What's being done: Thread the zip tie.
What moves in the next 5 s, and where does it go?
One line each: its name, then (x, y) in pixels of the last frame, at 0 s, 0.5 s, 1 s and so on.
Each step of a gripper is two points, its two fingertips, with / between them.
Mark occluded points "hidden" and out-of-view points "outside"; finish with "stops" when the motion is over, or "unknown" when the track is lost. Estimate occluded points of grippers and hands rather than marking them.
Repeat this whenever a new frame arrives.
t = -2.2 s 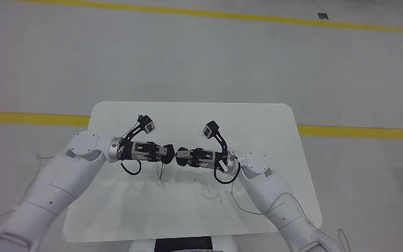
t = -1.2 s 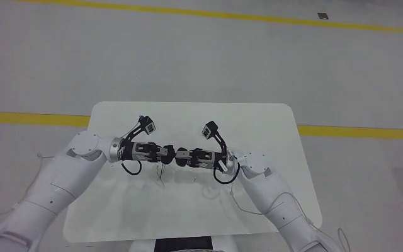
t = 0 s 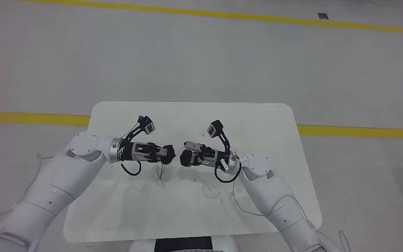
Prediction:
small black zip tie head: (175, 156) (179, 158) (168, 150) (157, 144) (149, 141) (142, 138) (138, 136) stops
left gripper: (174, 154)/(174, 156) (178, 156)/(178, 159) (166, 149)/(166, 151) (155, 142)/(155, 145) (148, 139)/(148, 142) (140, 137)/(141, 139) (136, 135)/(137, 137) stops
right gripper: (184, 144)/(181, 157) (185, 144)/(181, 157) (185, 144)/(181, 157) (185, 144)/(181, 158) (184, 144)/(181, 158) (183, 145)/(180, 158) (170, 152)/(175, 163) (154, 165)/(167, 167) (149, 169)/(162, 170) (141, 170)/(154, 171) (143, 168)/(155, 170)

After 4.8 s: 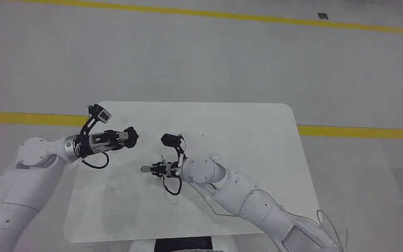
black zip tie: (162, 168) (162, 168) (162, 168) (162, 168) (162, 168) (162, 168) (162, 168) (161, 166) (158, 164) (155, 161) (159, 153)
right gripper: (141, 169)/(154, 170) (146, 168)/(157, 170) (151, 168)/(159, 169) (155, 168)/(161, 169) (157, 168)/(162, 169) (159, 168)/(162, 168) (160, 167)/(162, 168) (160, 166)/(162, 166) (157, 163)/(160, 163) (155, 160)/(157, 160) (158, 153)/(161, 152)

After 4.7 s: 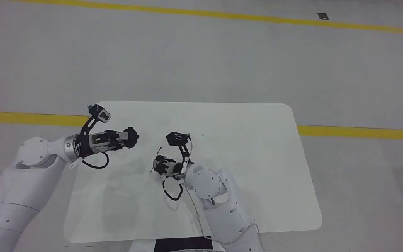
black zip tie: (155, 159) (162, 149) (166, 140) (163, 139) (159, 139) (156, 139) (154, 141) (153, 141) stops
small black zip tie head: (138, 136) (141, 140) (146, 146) (148, 148) stops
left gripper: (136, 135)/(137, 137) (139, 138)/(139, 141) (144, 144)/(145, 147) (146, 146)/(146, 149) stops
right gripper: (154, 159)/(157, 158) (161, 149)/(164, 148) (165, 141)/(168, 139) (163, 140)/(165, 138) (159, 140)/(161, 138) (155, 140)/(157, 139) (153, 141)/(156, 139) (152, 142)/(155, 140) stops

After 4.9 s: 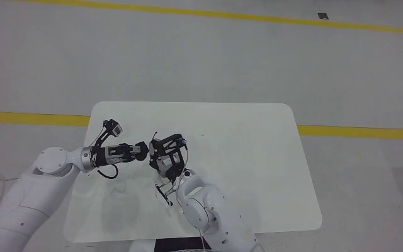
black zip tie: (151, 143) (151, 143) (151, 144) (150, 145) (149, 147) (148, 151) (147, 149) (137, 139) (138, 137) (138, 134) (136, 134)
small black zip tie head: (149, 150) (149, 150) (149, 150) (149, 150) (149, 150) (149, 150) (148, 149) (140, 144) (141, 142) stops
left gripper: (147, 149)/(147, 151) (147, 149)/(147, 151) (147, 149)/(147, 151) (147, 149)/(147, 151) (147, 149)/(147, 151) (147, 149)/(147, 151) (146, 147)/(147, 150) (138, 142)/(139, 146) (139, 141)/(140, 144) stops
right gripper: (150, 144)/(153, 141) (150, 144)/(153, 141) (150, 145)/(153, 142) (149, 146)/(152, 143) (147, 148)/(153, 144) (142, 152)/(164, 145) (142, 159)/(172, 147) (147, 155)/(158, 153) (153, 149)/(154, 156) (159, 144)/(149, 158) (163, 140)/(147, 157)

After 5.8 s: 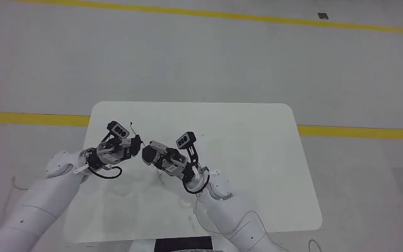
black zip tie: (137, 135) (137, 135) (137, 135) (138, 136) (140, 138) (143, 141) (148, 141) (154, 141) (157, 140) (156, 142) (156, 146)
right gripper: (150, 142)/(144, 151) (146, 144)/(143, 148) (145, 144)/(143, 147) (144, 143)/(143, 146) (144, 144)/(144, 145) (147, 143)/(148, 143) (154, 142)/(156, 141) (162, 140)/(164, 139) (169, 138)/(171, 137) (174, 136)/(174, 137) (184, 134)/(181, 137)

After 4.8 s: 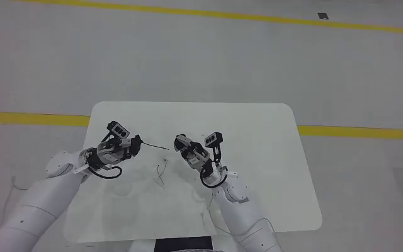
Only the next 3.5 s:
black zip tie: (155, 146) (157, 147) (158, 147) (160, 147) (163, 146) (165, 141) (165, 139) (171, 140)
small black zip tie head: (142, 142) (144, 141) (145, 141) (147, 140) (150, 139) (153, 133) (153, 132) (159, 132)
left gripper: (139, 140)/(140, 144) (141, 140)/(142, 143) (143, 140)/(144, 143) (145, 139)/(146, 142) (147, 137)/(148, 140) (150, 133)/(152, 135) (150, 131)/(152, 134) (156, 132)/(158, 134)
right gripper: (177, 136)/(176, 138) (194, 130)/(187, 135) (210, 124)/(199, 133) (227, 118)/(210, 130) (227, 118)/(210, 130) (229, 117)/(212, 129) (240, 113)/(220, 125) (242, 113)/(223, 124)

